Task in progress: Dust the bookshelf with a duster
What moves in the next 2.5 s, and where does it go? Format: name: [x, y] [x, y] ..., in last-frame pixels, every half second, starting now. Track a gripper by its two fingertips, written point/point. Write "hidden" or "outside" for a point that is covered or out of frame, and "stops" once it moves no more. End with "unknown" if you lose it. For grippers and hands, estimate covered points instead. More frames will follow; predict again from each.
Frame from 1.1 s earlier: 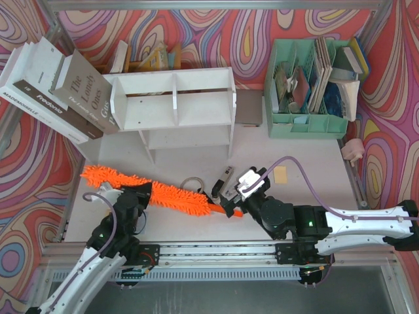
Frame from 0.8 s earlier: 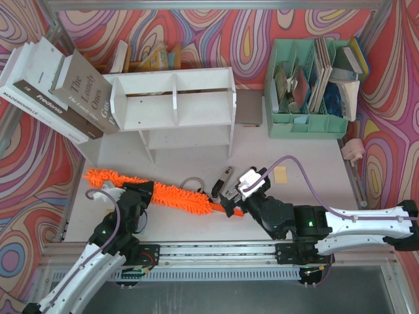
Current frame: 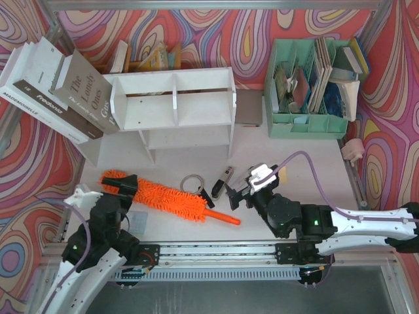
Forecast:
robot's left gripper: [127, 193]/[135, 176] [127, 175]/[148, 164] [120, 173]/[144, 168] [115, 174]/[137, 167] [118, 168]/[139, 162] [119, 161]/[139, 155]
robot's right gripper: [227, 183]/[252, 168] [241, 153]/[268, 150] [268, 143]/[293, 146] [285, 152]/[307, 158] [281, 153]/[302, 157] [272, 154]/[292, 154]

